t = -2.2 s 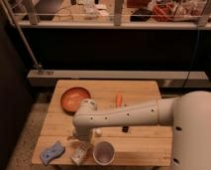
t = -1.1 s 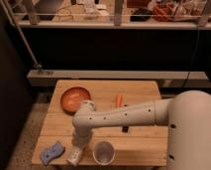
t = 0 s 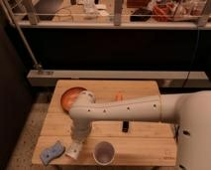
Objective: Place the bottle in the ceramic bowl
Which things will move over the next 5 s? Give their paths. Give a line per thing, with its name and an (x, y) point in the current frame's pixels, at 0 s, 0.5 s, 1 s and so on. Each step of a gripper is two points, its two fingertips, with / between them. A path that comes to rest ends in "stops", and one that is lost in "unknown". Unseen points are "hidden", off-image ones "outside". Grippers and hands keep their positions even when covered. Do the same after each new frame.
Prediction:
clear plastic bottle: (79, 142) (79, 138) (81, 130) (85, 122) (84, 117) (83, 112) (82, 109) (81, 106) (80, 104) (80, 102) (80, 100)
robot's right gripper: (83, 143)/(77, 140) (82, 137)/(77, 135) (84, 129)/(81, 128) (86, 122)/(84, 121) (87, 117)/(84, 116) (86, 114)/(83, 112) (84, 110)/(82, 109) (83, 108)/(81, 107) (82, 105)/(80, 104) (81, 103)/(79, 102) (81, 101)/(79, 101)

